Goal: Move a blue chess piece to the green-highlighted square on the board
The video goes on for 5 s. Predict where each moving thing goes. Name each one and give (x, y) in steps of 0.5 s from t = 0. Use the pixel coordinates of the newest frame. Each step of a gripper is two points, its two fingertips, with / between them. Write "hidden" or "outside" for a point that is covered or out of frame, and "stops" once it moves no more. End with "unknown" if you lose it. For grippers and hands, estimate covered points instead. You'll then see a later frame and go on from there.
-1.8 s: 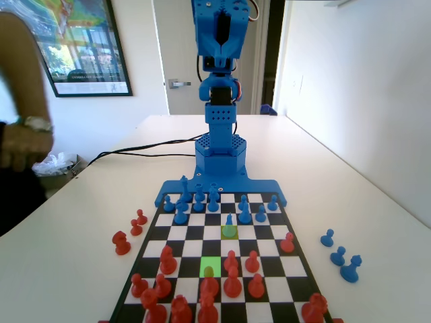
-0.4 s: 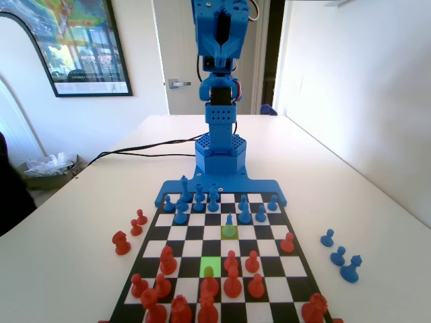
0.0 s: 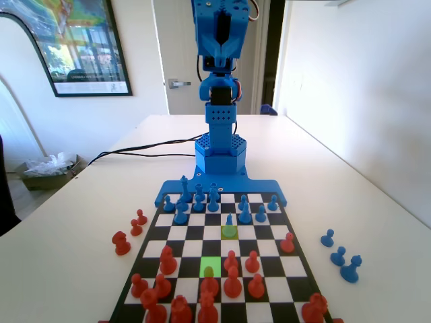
gripper: (214, 84)/(215, 84) (215, 84)/(216, 84) (218, 81)/(218, 81) (221, 65)/(222, 65) (210, 123)/(212, 123) (217, 175)/(221, 176) (226, 202)/(232, 203) (224, 214)/(230, 215) (222, 223)/(229, 224) (223, 229)/(230, 230) (223, 235)/(230, 236)

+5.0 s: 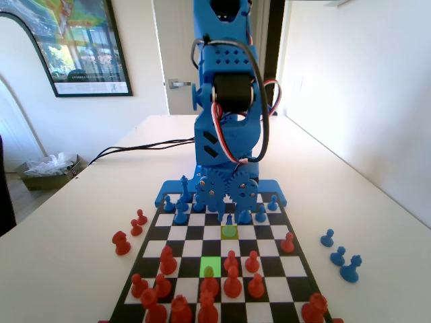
blue chess piece: (229, 227) (229, 227) (229, 229) (225, 230) (215, 233) (210, 241) (210, 250) (211, 257) (211, 261) stops
gripper: (223, 235)/(230, 236) (223, 238)/(230, 239) (223, 241)/(225, 241) (219, 240)/(221, 240) (208, 242)/(210, 243) (199, 259)/(201, 259) (204, 266)/(206, 266) (204, 269)/(206, 270) (204, 273)/(209, 275) (202, 270)/(211, 273) (201, 260)/(210, 262)

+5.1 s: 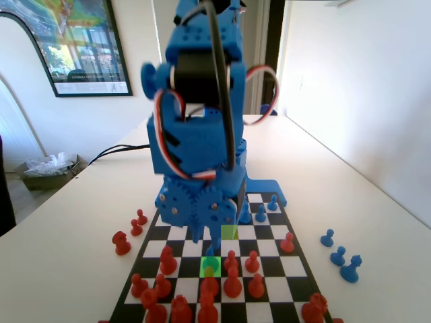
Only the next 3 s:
gripper: (200, 255)/(210, 258) (197, 191)/(198, 192) (200, 94)/(201, 94) (217, 100)/(217, 100) (218, 96)/(218, 96) (214, 86)/(215, 86) (215, 86)/(216, 86)

